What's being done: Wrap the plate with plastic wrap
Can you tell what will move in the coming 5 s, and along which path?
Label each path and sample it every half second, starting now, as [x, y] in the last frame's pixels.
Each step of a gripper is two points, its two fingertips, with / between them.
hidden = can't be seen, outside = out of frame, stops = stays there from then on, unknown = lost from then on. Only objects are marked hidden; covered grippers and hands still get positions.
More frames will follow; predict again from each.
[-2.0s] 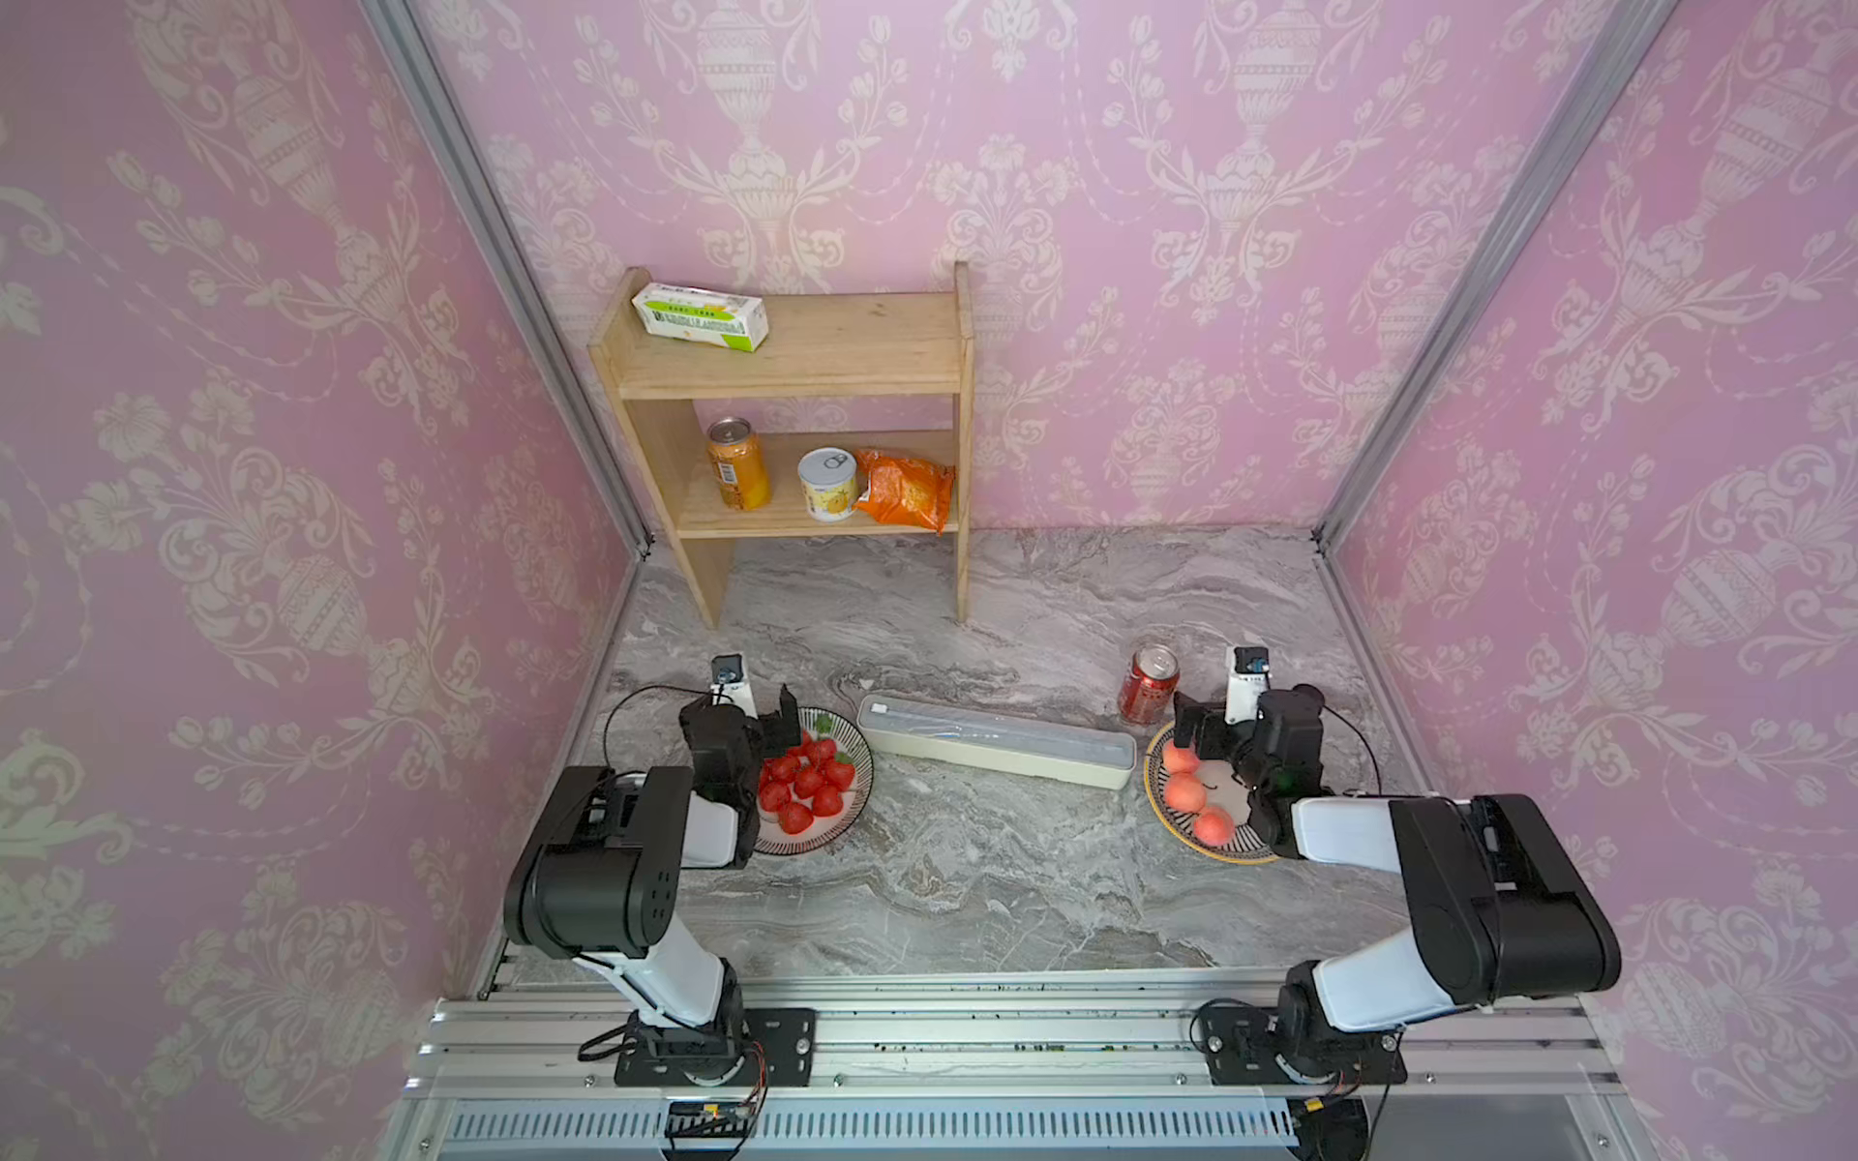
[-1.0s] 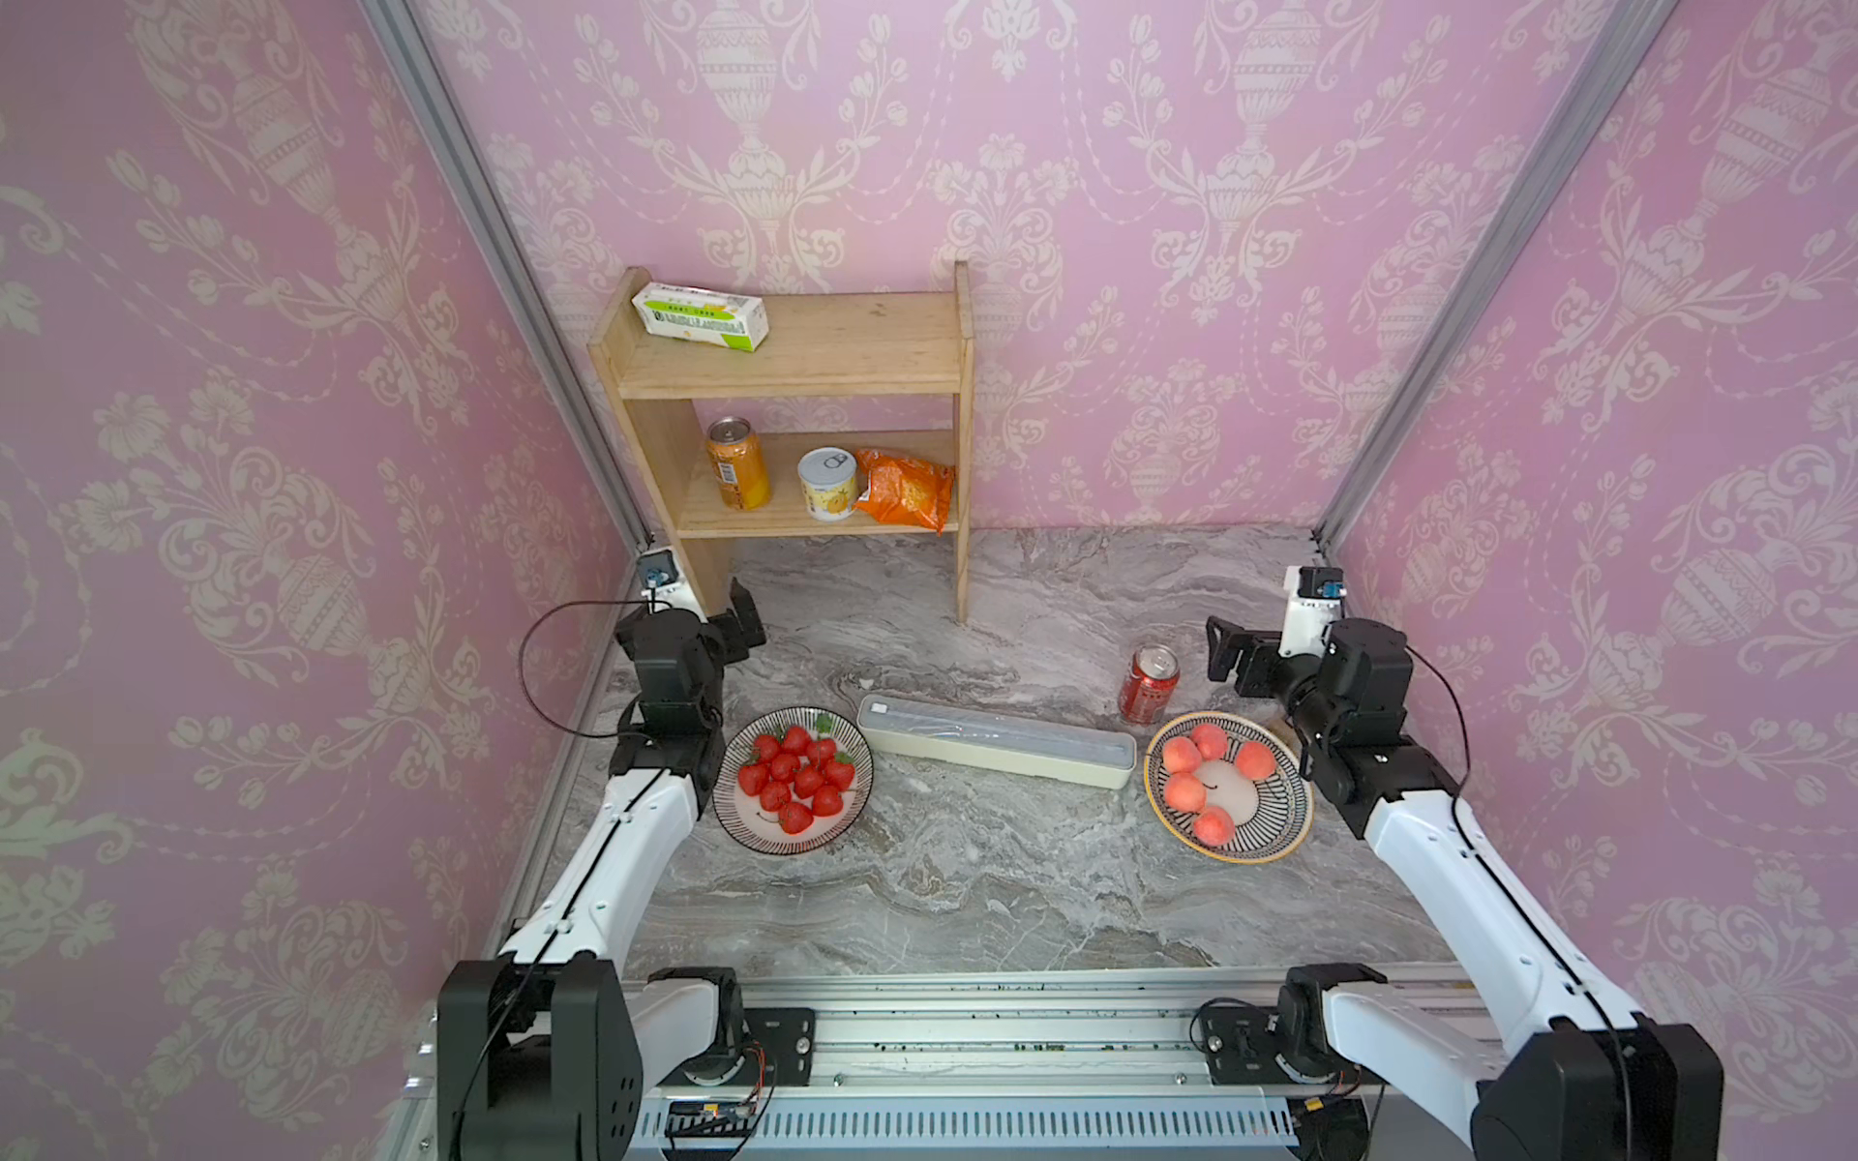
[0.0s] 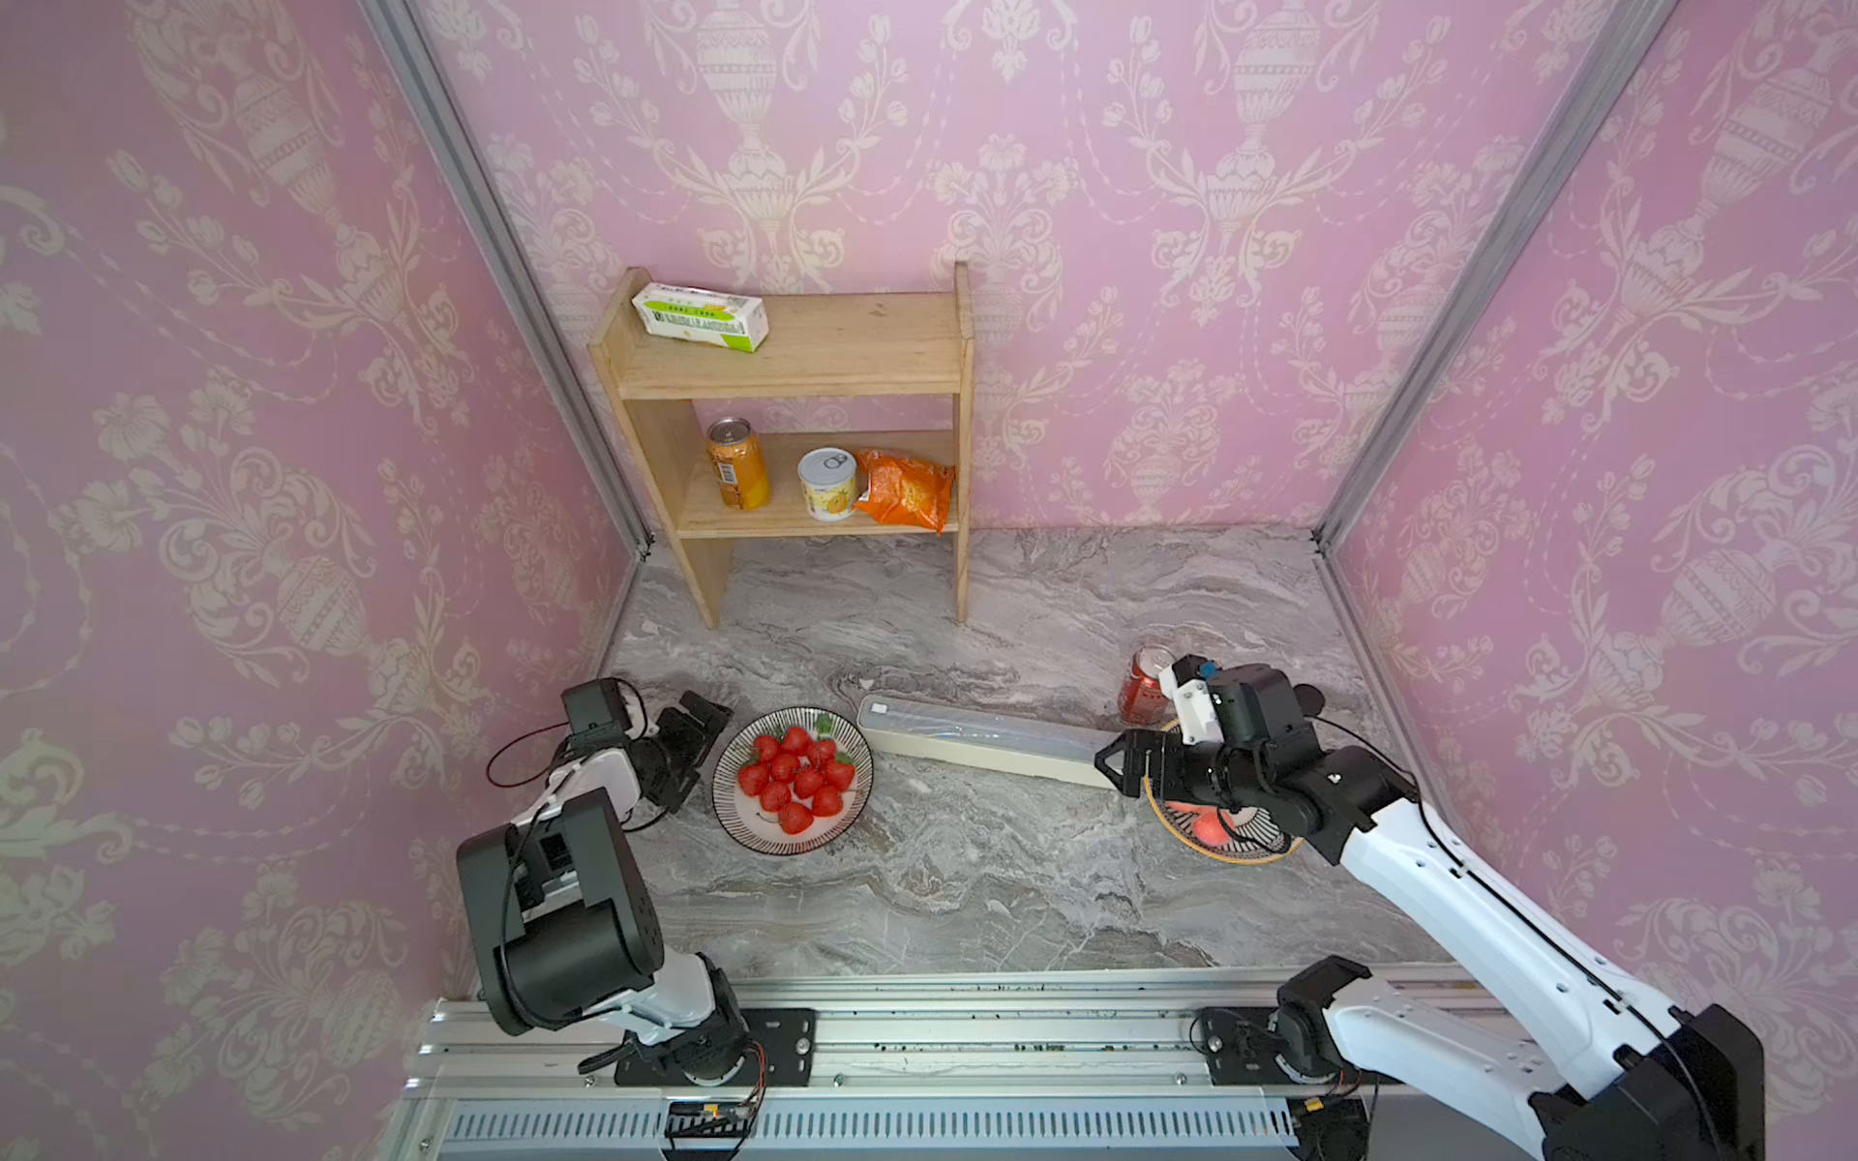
plate of strawberries: [793, 778] [841, 778] [906, 789] [955, 795] stops
long plastic wrap dispenser box: [996, 743] [998, 733] [1002, 729] [1007, 723] [1007, 723] [1007, 723] [982, 709] [945, 693] stops
robot's left gripper: [698, 771]/[731, 712] [771, 775]/[810, 723] [841, 803]/[886, 757] [891, 816]/[941, 776] [836, 688]/[885, 652] [865, 649]/[911, 618] [863, 676]/[910, 645] [826, 701]/[876, 666] [802, 640]/[853, 613] [823, 659]/[870, 633] [827, 688]/[874, 658]
robot's right gripper: [1096, 758]/[1160, 767] [1090, 764]/[1155, 773] [1086, 754]/[1150, 767] [1093, 733]/[1154, 755] [1088, 748]/[1148, 778] [1077, 749]/[1137, 778] [1055, 724]/[1116, 747] [1008, 677]/[1066, 687] [1022, 694]/[1081, 711] [1013, 696]/[1068, 717] [1008, 667]/[1061, 687]

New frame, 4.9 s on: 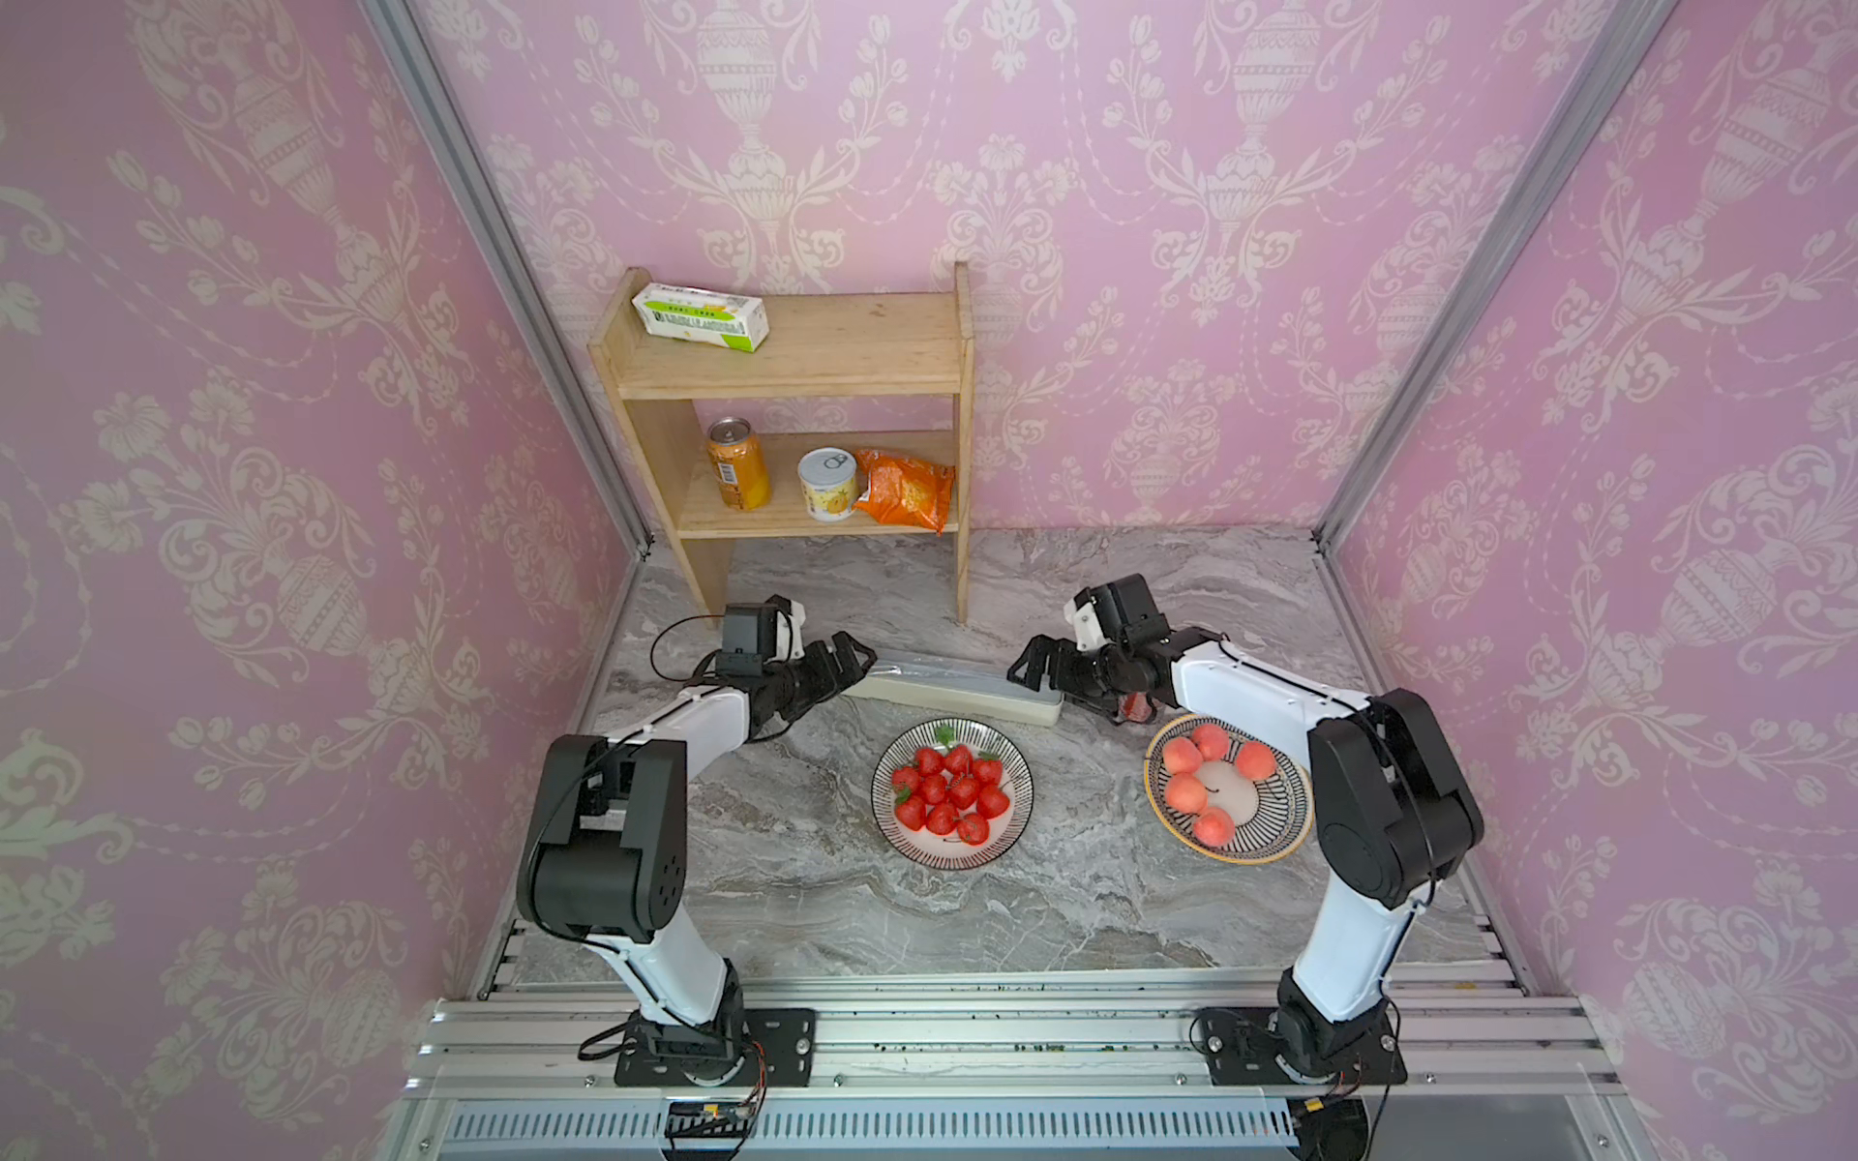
robot's left gripper: [827, 685]/[873, 655] [805, 671]/[855, 639] [818, 662]/[845, 640] [829, 660]/[846, 645] [841, 651]/[842, 650] [843, 650]/[844, 649] [844, 650]/[844, 649] [843, 647]/[843, 646] [839, 631]/[840, 631] [816, 643]/[855, 622] [829, 630]/[864, 657]
robot's right gripper: [1009, 672]/[1062, 694] [1026, 651]/[1082, 657] [1043, 656]/[1097, 648] [1042, 664]/[1095, 655] [1031, 673]/[1080, 645] [1007, 684]/[1038, 643] [1003, 688]/[1022, 661] [1011, 673]/[1021, 661] [1019, 657]/[1019, 656] stops

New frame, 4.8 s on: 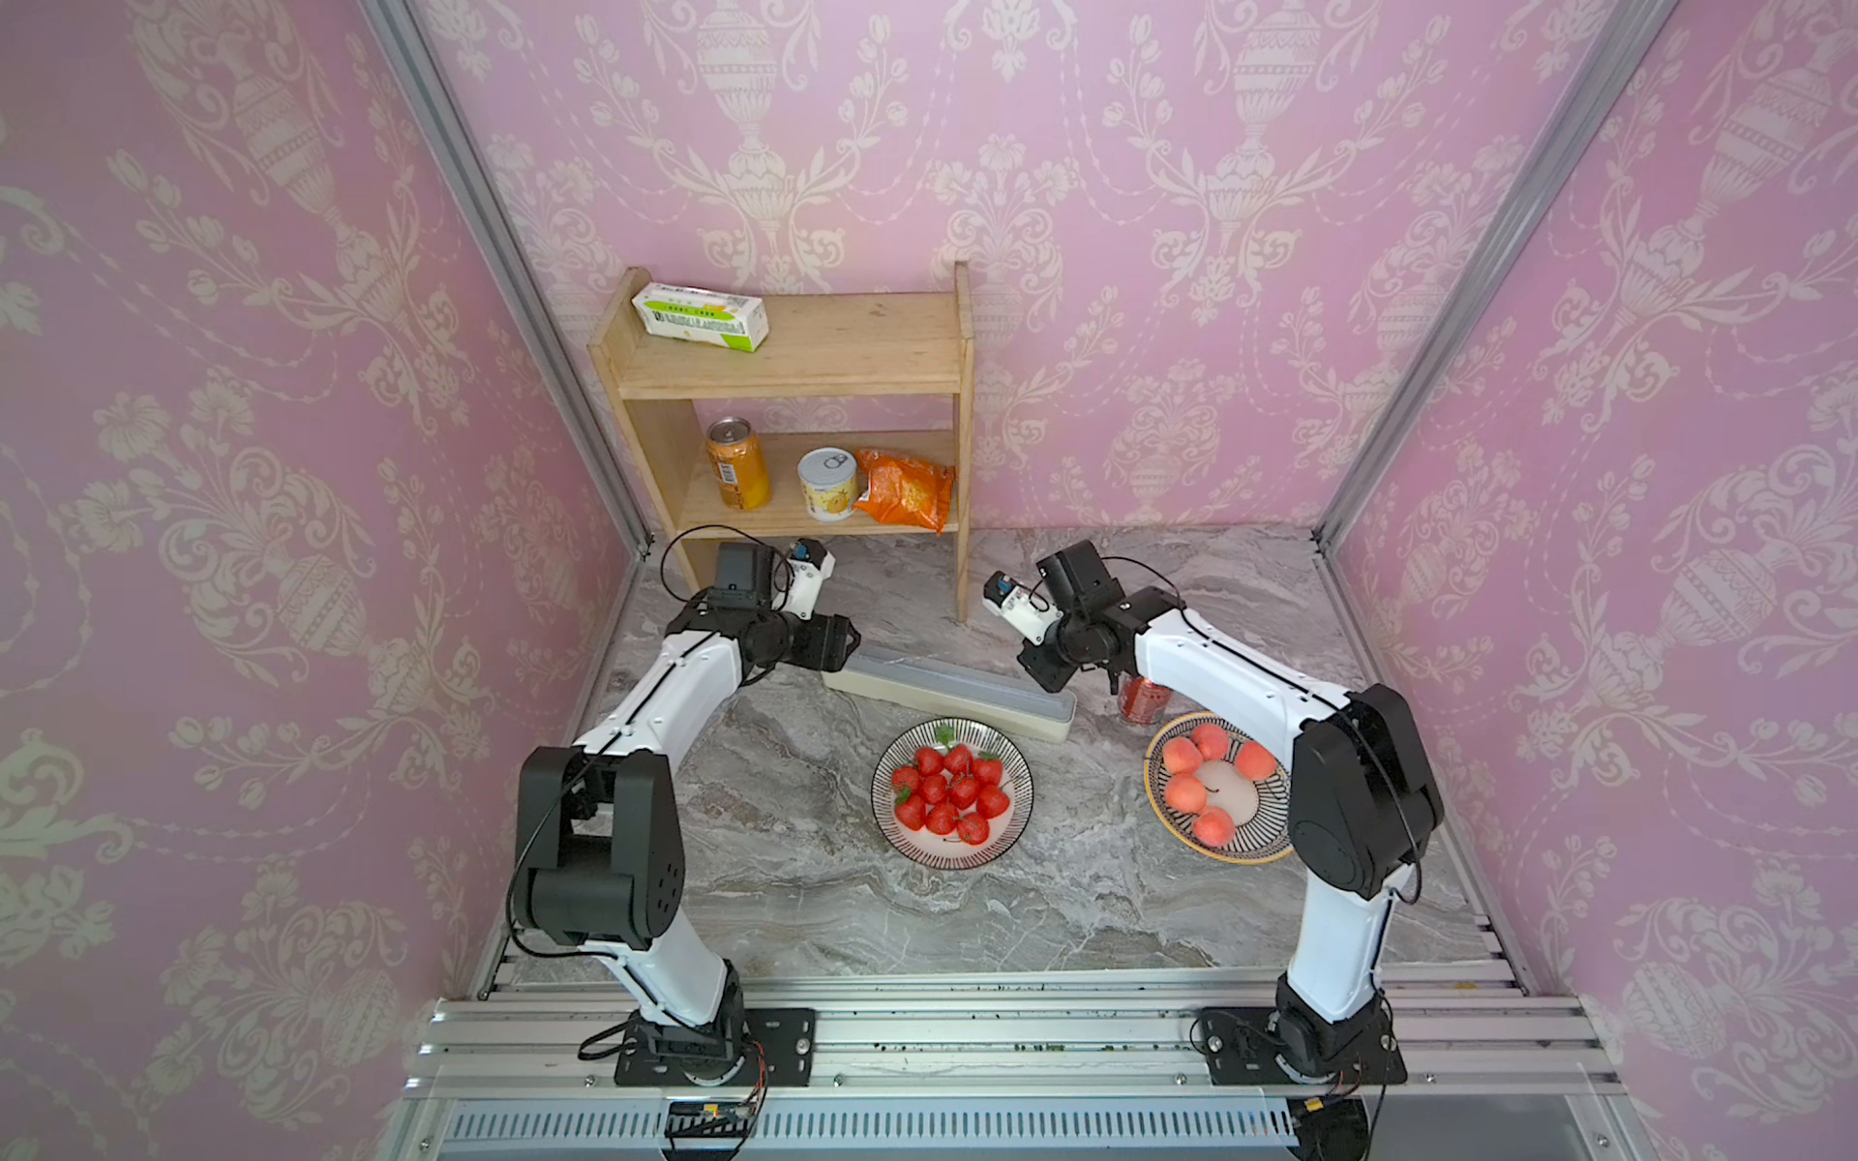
clear plastic wrap sheet: [946, 679] [946, 681] [946, 682] [946, 680] [946, 676] [946, 671] [946, 669] [946, 668] [946, 658] [946, 638] [946, 624]
robot's left gripper: [814, 630]/[858, 640] [850, 644]/[870, 674] [860, 644]/[876, 672] [873, 645]/[877, 652] [872, 635]/[873, 636] [868, 632]/[868, 633] [864, 617]/[865, 618] [861, 620]/[862, 621] [859, 602]/[859, 602] [855, 579]/[856, 579] [851, 566]/[852, 567]
robot's right gripper: [1027, 653]/[1028, 652] [1027, 652]/[1028, 652] [1028, 652]/[1028, 652] [1028, 652]/[1029, 651] [1035, 644]/[1036, 643] [1037, 639]/[1038, 638] [1043, 632]/[1044, 631] [1042, 627]/[1043, 626] [1042, 606]/[1043, 605] [1043, 583]/[1044, 582] [1044, 570]/[1045, 569]

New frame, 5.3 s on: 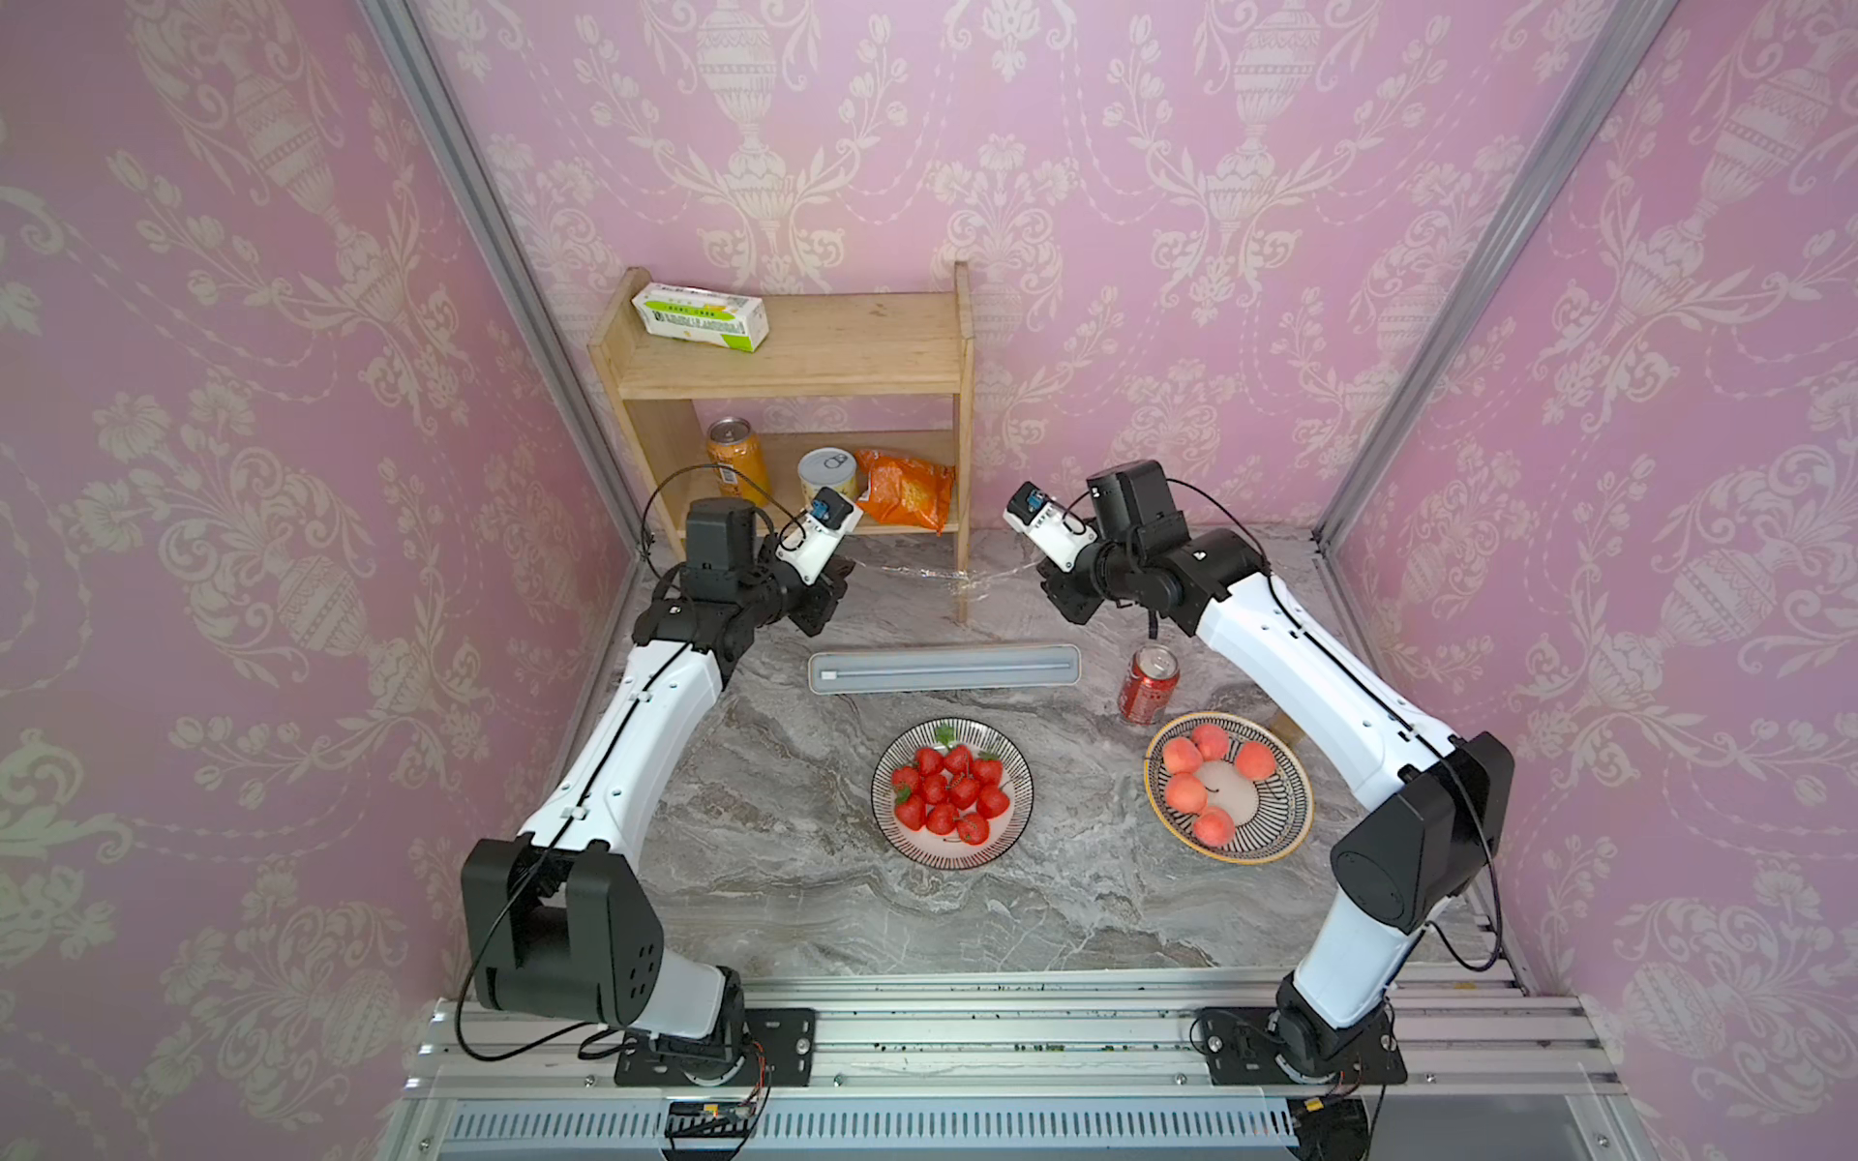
clear plastic wrap sheet: [946, 621] [946, 621] [946, 621] [946, 618] [944, 612] [946, 607] [945, 602] [944, 596] [936, 649] [938, 714] [941, 757]
robot's left gripper: [850, 565]/[851, 565] [850, 565]/[850, 565] [848, 560]/[849, 560] [847, 555]/[848, 555] [843, 543]/[844, 544] [840, 533]/[841, 534] [837, 523]/[838, 524] [834, 512]/[835, 513] [830, 564]/[832, 564] [849, 672]/[850, 673] [843, 812]/[844, 812]
robot's right gripper: [1041, 569]/[1042, 568] [1042, 567]/[1044, 566] [1043, 560]/[1044, 559] [1047, 552]/[1048, 551] [1046, 545]/[1047, 544] [1048, 528]/[1050, 527] [1048, 522]/[1049, 521] [1051, 509]/[1052, 508] [1045, 556]/[1046, 554] [1055, 658]/[1056, 656] [1057, 794]/[1058, 793]

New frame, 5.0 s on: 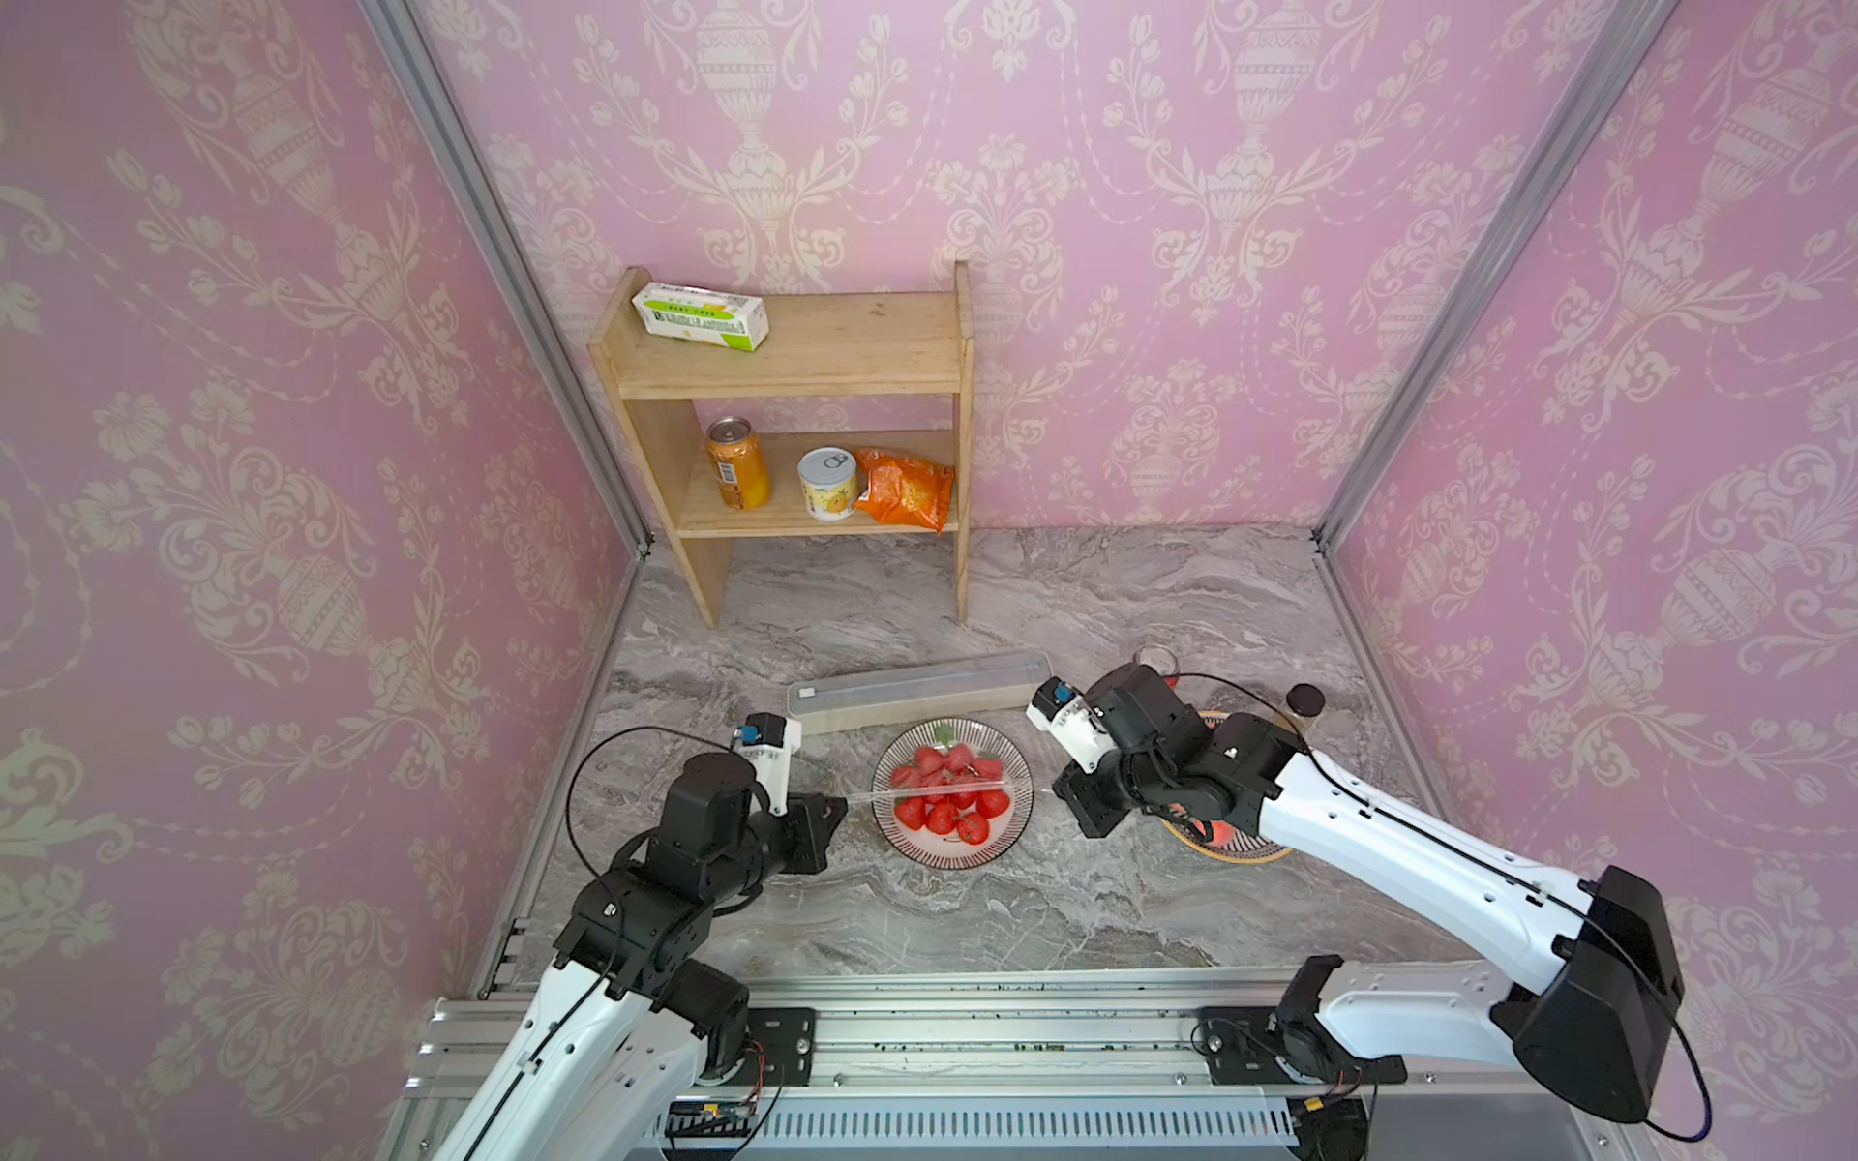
clear plastic wrap sheet: [941, 755] [941, 784] [943, 791] stops
robot's left gripper: [844, 805]/[845, 805] [845, 870]/[846, 870] [864, 914]/[865, 914] [870, 913]/[872, 913] [871, 894]/[872, 894] [812, 859]/[851, 851] [859, 871]/[900, 848] [897, 875]/[938, 828] [897, 868]/[938, 814] [892, 847]/[930, 794] [893, 836]/[931, 785]
robot's right gripper: [1056, 789]/[1057, 788] [1058, 847]/[1060, 847] [1066, 882]/[1068, 881] [1067, 891]/[1068, 890] [1061, 871]/[1063, 870] [1076, 862]/[1124, 843] [1058, 859]/[1128, 848] [1001, 824]/[1055, 871] [984, 813]/[1033, 866] [975, 784]/[1024, 834] [965, 778]/[1016, 822]

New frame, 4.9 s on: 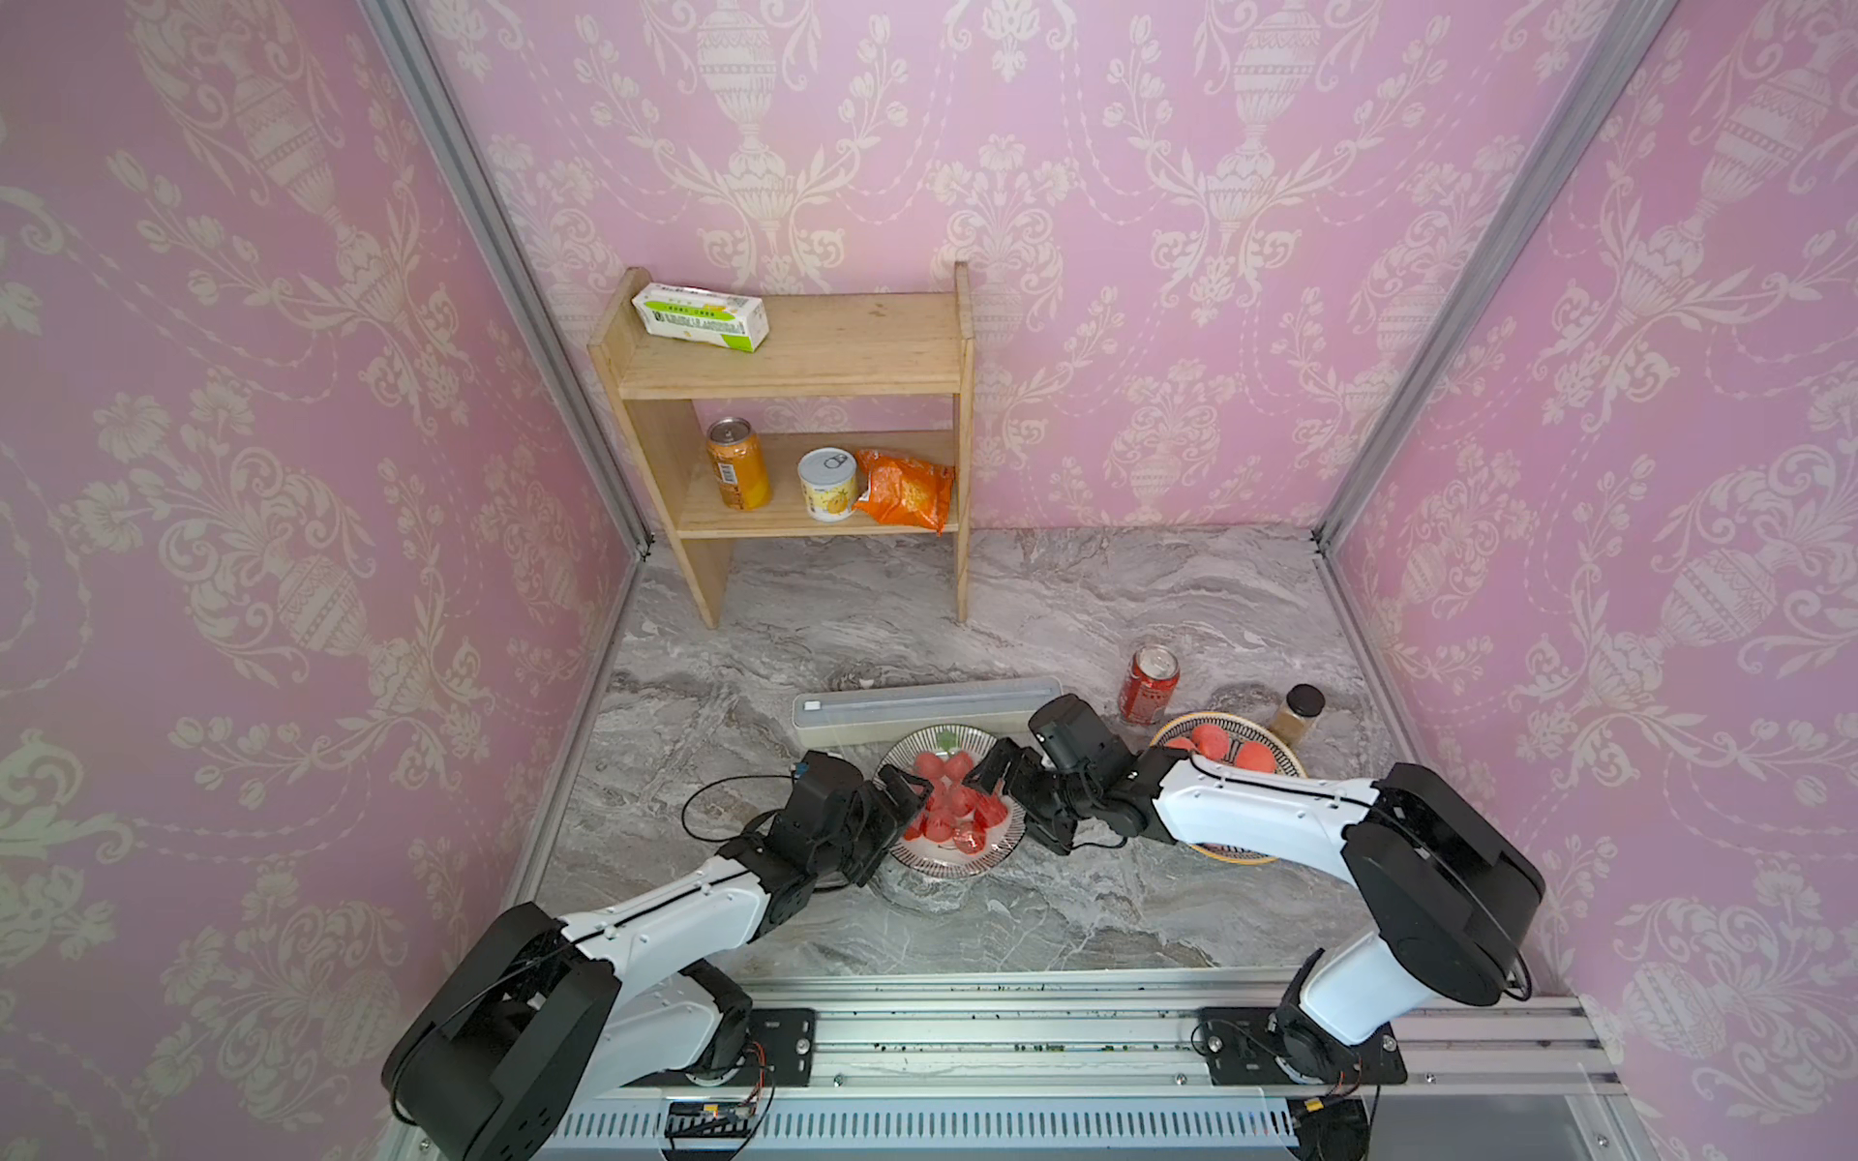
robot's left gripper: [892, 838]/[930, 786] [882, 826]/[922, 777] [853, 795]/[898, 750] [874, 805]/[919, 761] [860, 817]/[909, 774] [765, 734]/[801, 694] [775, 730]/[795, 700] stops
robot's right gripper: [966, 778]/[1017, 823] [969, 772]/[1022, 812] [986, 763]/[1043, 798] [963, 766]/[1020, 796] [974, 778]/[1034, 806] [931, 665]/[998, 661] [802, 679]/[865, 654] [804, 696]/[861, 670] stops

